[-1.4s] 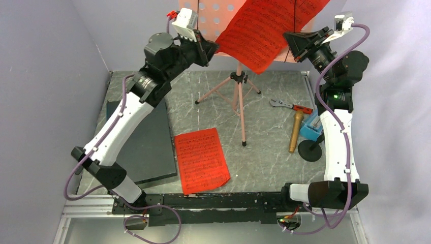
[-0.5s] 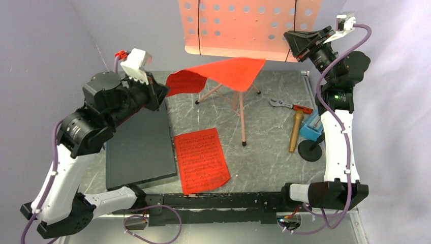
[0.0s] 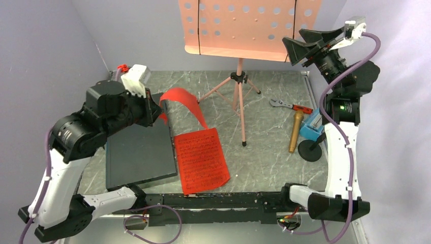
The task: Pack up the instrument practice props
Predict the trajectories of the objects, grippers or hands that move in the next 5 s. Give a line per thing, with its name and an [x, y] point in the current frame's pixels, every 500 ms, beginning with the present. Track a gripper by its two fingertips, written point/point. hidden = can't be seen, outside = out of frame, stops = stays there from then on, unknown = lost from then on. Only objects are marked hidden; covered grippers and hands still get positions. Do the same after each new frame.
red sheet music page: [183, 103] [189, 110] [195, 116] [194, 120] [182, 117] [175, 112] [167, 114] [164, 118] [172, 130] [183, 139] [196, 146]
robot's left gripper: [164, 109]/[164, 109] [175, 114]/[175, 114] [191, 117]/[191, 117] [177, 115]/[177, 115] [160, 119]/[160, 119] [157, 123]/[157, 123] [157, 121]/[157, 121] [157, 123]/[157, 123] [161, 126]/[161, 126] [171, 145]/[171, 145] [179, 156]/[179, 156]
robot's right gripper: [285, 37]/[301, 29] [280, 70]/[300, 60] [248, 113]/[260, 101] [218, 140]/[228, 128] [212, 142]/[224, 130] [198, 157]/[207, 142] [185, 155]/[192, 139] [176, 150]/[181, 138] [191, 136]/[191, 136] [208, 146]/[208, 146] [217, 156]/[217, 156]

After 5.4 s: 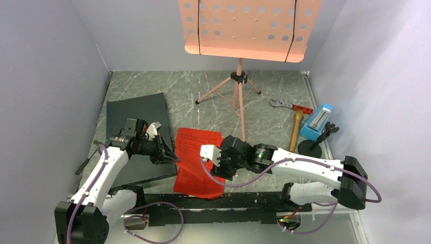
red sheet music page: [197, 155] [199, 172] [199, 176] [199, 176] [203, 167] [202, 166] [201, 166] [202, 170] stops
red sheet music page: [201, 166] [203, 174] [203, 179] [202, 178] [204, 170] stops
robot's left gripper: [179, 160]/[179, 160] [179, 173]/[179, 173] [172, 168]/[178, 165] [186, 157]/[192, 156] [185, 151]/[193, 150] [191, 135]/[202, 135] [203, 130]/[212, 131] [210, 137]/[218, 139] [208, 131]/[216, 133] [193, 115]/[206, 120] [164, 110]/[180, 113]
robot's right gripper: [218, 175]/[219, 162] [221, 159]/[231, 149] [234, 166]/[240, 164] [235, 167]/[236, 167] [227, 140]/[228, 140] [232, 144]/[233, 144] [228, 148]/[229, 148] [224, 145]/[225, 145] [226, 144]/[228, 144] [245, 117]/[253, 118] [249, 80]/[258, 82]

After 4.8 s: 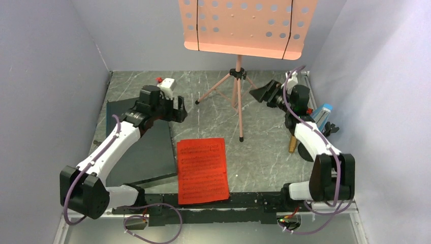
robot's left gripper: [171, 111]/[187, 114] [161, 115]/[178, 118] stops
robot's right gripper: [250, 92]/[259, 95] [247, 69]/[252, 70] [246, 68]/[248, 68] [245, 70]/[247, 70] [244, 73]/[244, 73] [245, 80]/[246, 80] [248, 75]/[251, 80] [244, 72]/[246, 78] [245, 73]/[246, 74] [244, 80]/[246, 85] [248, 70]/[249, 79]

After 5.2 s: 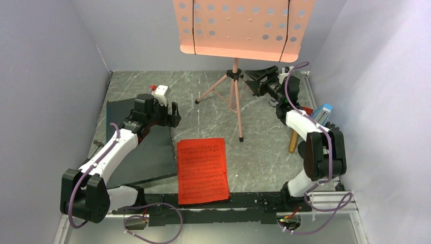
robot's left gripper: [164, 115]/[180, 118] [164, 115]/[180, 118] [164, 115]/[180, 118] [164, 114]/[180, 118] [164, 114]/[180, 118] [164, 114]/[180, 118] [164, 114]/[180, 118] [164, 114]/[180, 118] [164, 114]/[180, 118] [164, 114]/[180, 118] [173, 106]/[188, 109]
robot's right gripper: [246, 71]/[246, 81] [243, 72]/[243, 80] [242, 74]/[242, 78] [242, 77]/[243, 78] [249, 83]/[250, 83] [249, 77]/[251, 81] [249, 70]/[249, 75] [246, 73]/[247, 76] [243, 73]/[243, 76] stops

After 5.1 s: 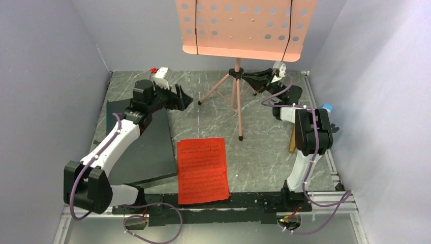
pink tripod music stand: [242, 40] [246, 39] [249, 40] [248, 39] [248, 38] [247, 38] [247, 39] [252, 43] [251, 46] [242, 43] [241, 45]
robot's left gripper: [178, 96]/[193, 100] [211, 63]/[223, 71] [223, 60]/[234, 71] [233, 59]/[249, 71] [236, 50]/[251, 60] [244, 50]/[248, 52] [241, 53]/[245, 55] [245, 63]/[248, 65] [240, 67]/[243, 69] [235, 67]/[239, 69] [235, 69]/[238, 70]
robot's right gripper: [243, 76]/[244, 75] [242, 75]/[244, 72] [247, 94]/[251, 91] [240, 109]/[246, 107] [239, 113]/[244, 111] [235, 114]/[239, 112] [234, 112]/[235, 111] [231, 107]/[232, 107] [229, 111]/[231, 109] [230, 101]/[243, 91] [224, 96]/[237, 86]

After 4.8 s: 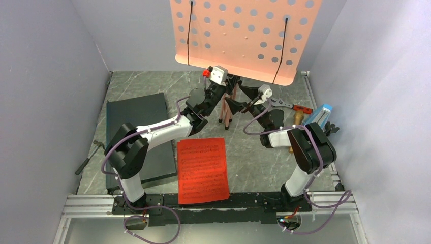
pink tripod music stand: [240, 44] [241, 46] [240, 45] [234, 51] [227, 59] [221, 66] [218, 92] [222, 99] [222, 106] stops
robot's left gripper: [235, 68]/[238, 70] [234, 69]/[238, 71] [234, 68]/[237, 70] [233, 71]/[237, 72] [233, 81]/[237, 81] [230, 97]/[233, 97] [226, 110]/[229, 110] [228, 114]/[231, 113] [229, 118]/[233, 117] [224, 120]/[227, 120] [224, 108]/[235, 105]
robot's right gripper: [226, 97]/[239, 86] [222, 94]/[233, 85] [221, 94]/[228, 87] [225, 103]/[231, 96] [231, 116]/[237, 110] [233, 131]/[239, 127] [233, 137]/[240, 135] [235, 139]/[241, 138] [237, 142]/[244, 141] [244, 133]/[258, 133] [266, 118]/[284, 120]

